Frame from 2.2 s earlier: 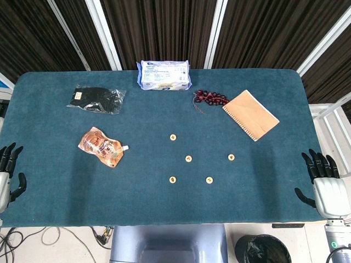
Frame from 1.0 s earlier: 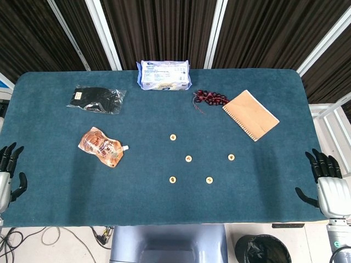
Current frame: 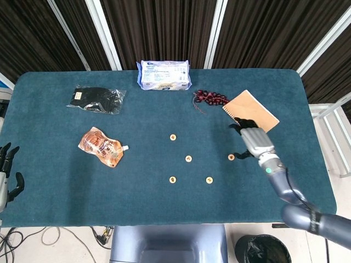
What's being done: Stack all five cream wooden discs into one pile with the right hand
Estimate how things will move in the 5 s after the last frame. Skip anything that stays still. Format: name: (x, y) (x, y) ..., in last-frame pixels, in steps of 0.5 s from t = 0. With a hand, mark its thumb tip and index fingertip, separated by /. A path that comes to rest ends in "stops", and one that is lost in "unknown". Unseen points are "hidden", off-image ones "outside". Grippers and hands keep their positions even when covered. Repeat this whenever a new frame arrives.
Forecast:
cream wooden disc: (173, 137) (173, 137) (173, 137) (173, 137) (173, 137) (173, 137) (173, 137) (174, 138) (174, 138) (177, 142) (184, 153)
right robot hand: (234, 154)/(229, 127) (200, 146)/(195, 124) (181, 144)/(179, 127) (173, 143)/(171, 130) (172, 142)/(171, 132) (171, 141)/(171, 132) (173, 141)/(172, 133) (174, 141)/(173, 134) (175, 142)/(173, 134) (178, 146)/(176, 138) (186, 158)/(183, 149)

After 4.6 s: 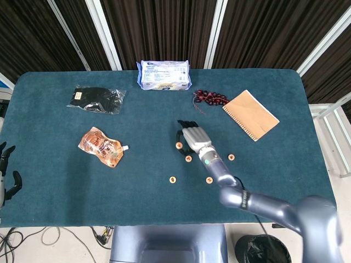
cream wooden disc: (179, 145) (186, 155) (188, 161) stops
right robot hand: (180, 150)/(178, 141) (187, 160)/(184, 151) (190, 165)/(187, 156) (188, 163)/(185, 155) (188, 162)/(185, 154) (190, 162)/(187, 154) stops

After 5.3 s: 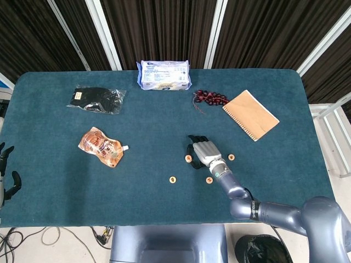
right robot hand: (192, 162)/(188, 154) (193, 162)/(190, 153) (194, 155)/(189, 138) (222, 151)/(216, 131) (234, 157)/(229, 140) (235, 162)/(231, 149) (233, 162)/(230, 152) (233, 161)/(230, 153) stops

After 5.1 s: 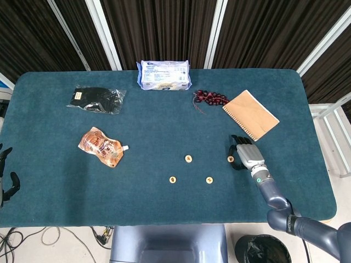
cream wooden disc: (230, 159) (226, 156) (204, 154) (191, 156) (190, 157) stops
right robot hand: (233, 163)/(230, 155) (228, 159)/(225, 151) (207, 158)/(203, 150) (194, 160)/(190, 151) (193, 161)/(189, 153) (192, 161)/(188, 153) (192, 162)/(187, 153) (191, 161)/(186, 151) (192, 159)/(187, 149) (204, 168)/(197, 154) (212, 180)/(204, 165)

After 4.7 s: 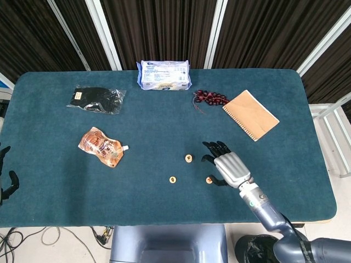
cream wooden disc: (209, 180) (209, 180) (209, 180) (209, 180) (209, 180) (209, 180) (210, 182) (209, 180) (205, 169) (196, 160) (189, 157)
right robot hand: (211, 176)/(202, 161) (213, 183)/(205, 169) (219, 188)/(212, 174) (216, 186)/(210, 174) (214, 185)/(209, 176) (213, 185)/(209, 176) (213, 187)/(209, 178) (211, 184)/(208, 176) (208, 173)/(205, 164) (199, 164)/(195, 155) (192, 161)/(188, 153)

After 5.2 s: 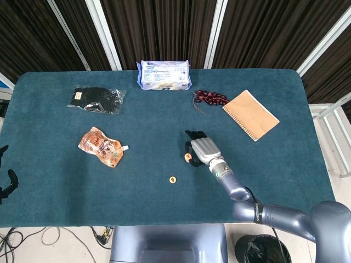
right robot hand: (191, 161)/(187, 152) (192, 161)/(188, 153) (192, 161)/(188, 153) (191, 161)/(187, 152) (190, 160)/(186, 151) (184, 173)/(176, 160) (178, 187)/(167, 173) (177, 187)/(166, 174) (178, 187)/(170, 176) (178, 186)/(172, 177) (177, 186)/(172, 178)

